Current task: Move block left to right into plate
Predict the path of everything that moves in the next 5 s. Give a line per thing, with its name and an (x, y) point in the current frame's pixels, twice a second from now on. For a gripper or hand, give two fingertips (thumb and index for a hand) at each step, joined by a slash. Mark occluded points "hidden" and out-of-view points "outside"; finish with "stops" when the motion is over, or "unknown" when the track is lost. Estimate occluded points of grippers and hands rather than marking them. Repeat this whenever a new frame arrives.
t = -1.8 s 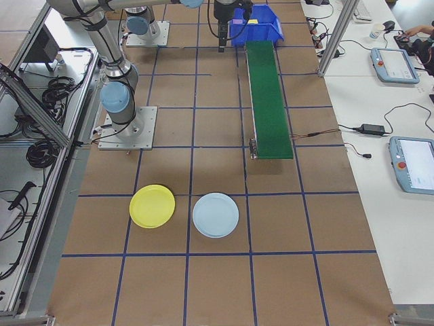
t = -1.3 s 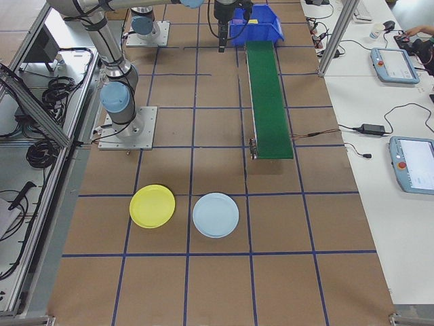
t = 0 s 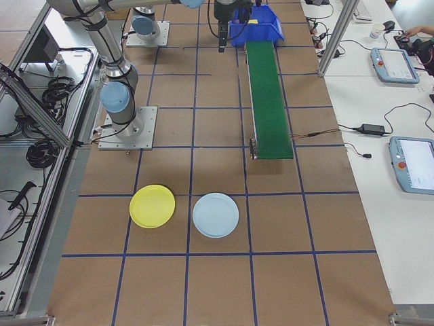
purple cube: hidden hidden hidden (255, 12) (256, 25) (257, 40) (259, 47) (261, 53) (262, 58) (262, 62) (263, 65)
robot's left gripper: (241, 20)/(242, 28) (240, 28)/(240, 29) (248, 5)/(248, 7) outside (257, 22)/(257, 24) (259, 35)/(259, 41) (261, 34)/(261, 41) (265, 13)/(265, 22) outside/(266, 7) (265, 9)/(265, 17) (262, 15)/(262, 23)
robot's right gripper: (221, 38)/(222, 52) (221, 38)/(222, 52) (221, 38)/(222, 52) (221, 38)/(222, 52) (221, 38)/(222, 52) (221, 38)/(221, 52) (221, 39)/(221, 53) (221, 39)/(221, 53) (222, 39)/(222, 53) (226, 40)/(225, 55) (236, 57)/(236, 74)

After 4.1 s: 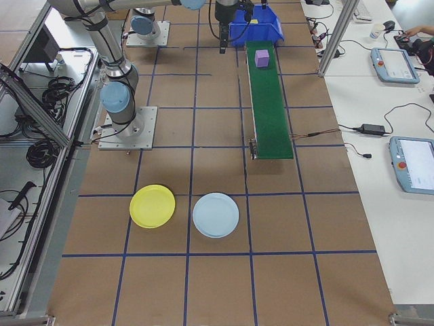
yellow cube: (253, 24) hidden hidden hidden (253, 24) (253, 24) (258, 12) (261, 16) (262, 33) (264, 46) (264, 50)
robot's left gripper: outside/(266, 8) (265, 10)/(265, 19) (262, 15)/(262, 24) (258, 17)/(259, 26) (255, 23)/(256, 30) (254, 27)/(254, 28) (261, 7)/(261, 9) (261, 13)/(262, 15) (262, 30)/(264, 37) (264, 33)/(266, 41) (259, 11)/(261, 19)
robot's right gripper: (222, 39)/(222, 53) (227, 42)/(226, 57) (237, 62)/(237, 79) (249, 103)/(253, 122) (263, 117)/(268, 136) (272, 113)/(278, 132) (272, 110)/(278, 130) (273, 107)/(277, 127) stops

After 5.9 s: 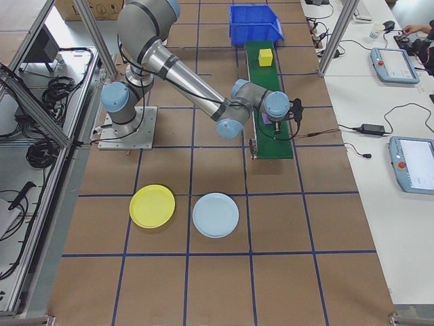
purple cube: (269, 116) (270, 121) (271, 126) (261, 143) (241, 172) (220, 201) (214, 212) stops
yellow cube: (265, 58) (266, 62) (267, 66) (267, 71) (268, 75) (269, 80) (269, 84) (270, 88) (270, 93) (270, 99) (271, 103)
robot's right gripper: (276, 108)/(277, 128) (275, 110)/(276, 128) (274, 123)/(274, 130) (273, 129)/(275, 135) (258, 158)/(260, 164) (221, 188)/(224, 207) (216, 194)/(218, 216) (239, 165)/(240, 186) (264, 132)/(266, 152) (279, 109)/(283, 129) (284, 100)/(286, 119)

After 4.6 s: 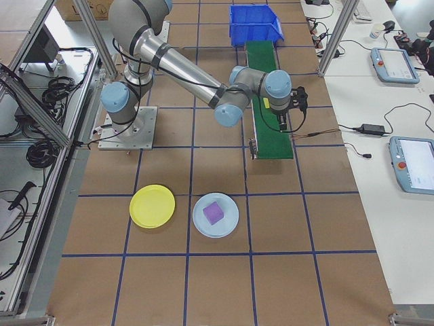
yellow cube: (271, 100) (271, 105) (272, 110) (273, 115) (268, 123) (259, 133) (247, 144) (209, 167) (170, 190) (153, 200) (153, 200)
human hand: outside outside outside outside outside outside (410, 26)/(407, 24) (416, 32)/(413, 29) (422, 37)/(419, 35) (420, 39)/(417, 37) (412, 38)/(409, 36)
robot's right gripper: (280, 105)/(284, 125) (283, 100)/(286, 119) (280, 103)/(283, 121) (278, 105)/(281, 123) (277, 114)/(278, 124) (275, 126)/(275, 132) (251, 140)/(252, 146) (189, 173)/(188, 181) (154, 188)/(149, 206) (158, 188)/(152, 210) (177, 179)/(174, 202)

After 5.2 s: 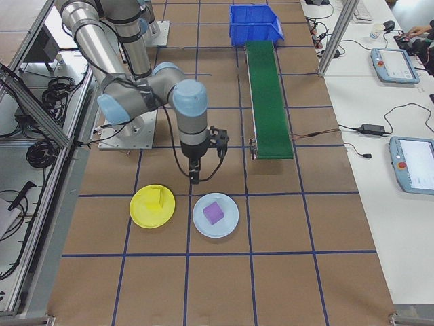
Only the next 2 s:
robot's right gripper: (192, 166)/(190, 188) (225, 112)/(226, 129) (234, 63)/(235, 77) (232, 46)/(234, 59) (234, 43)/(233, 57)

